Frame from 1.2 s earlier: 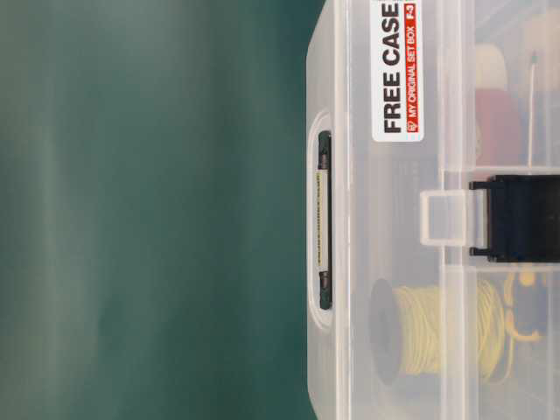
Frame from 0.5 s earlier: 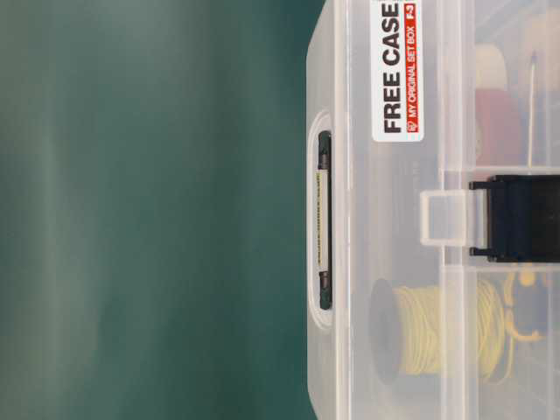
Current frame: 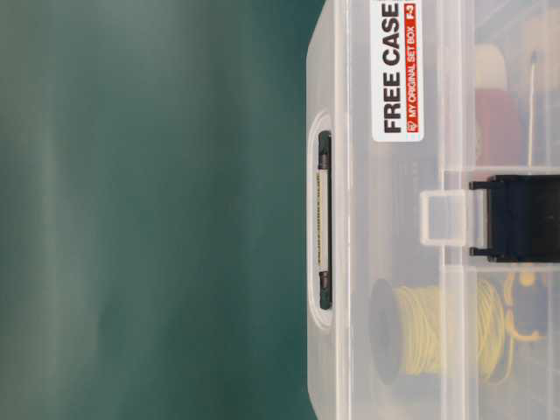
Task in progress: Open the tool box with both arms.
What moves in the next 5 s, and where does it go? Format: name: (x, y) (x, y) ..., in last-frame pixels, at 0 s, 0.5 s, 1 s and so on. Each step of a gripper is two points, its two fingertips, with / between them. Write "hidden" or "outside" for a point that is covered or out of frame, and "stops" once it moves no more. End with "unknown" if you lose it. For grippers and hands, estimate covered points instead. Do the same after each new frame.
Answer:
translucent plastic toolbox lid: (385, 212) (385, 212) (371, 212) (357, 212) (332, 212) (298, 212) (282, 213) (279, 213) (277, 213) (277, 215) (283, 217)
right gripper: outside outside outside outside outside outside outside outside (239, 38)/(226, 38) (244, 42)/(232, 42) (250, 47)/(240, 47)

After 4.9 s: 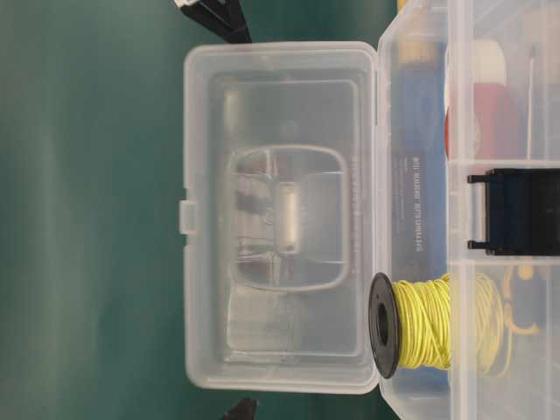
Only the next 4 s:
translucent plastic toolbox lid: (280, 217) (295, 217) (308, 217) stops

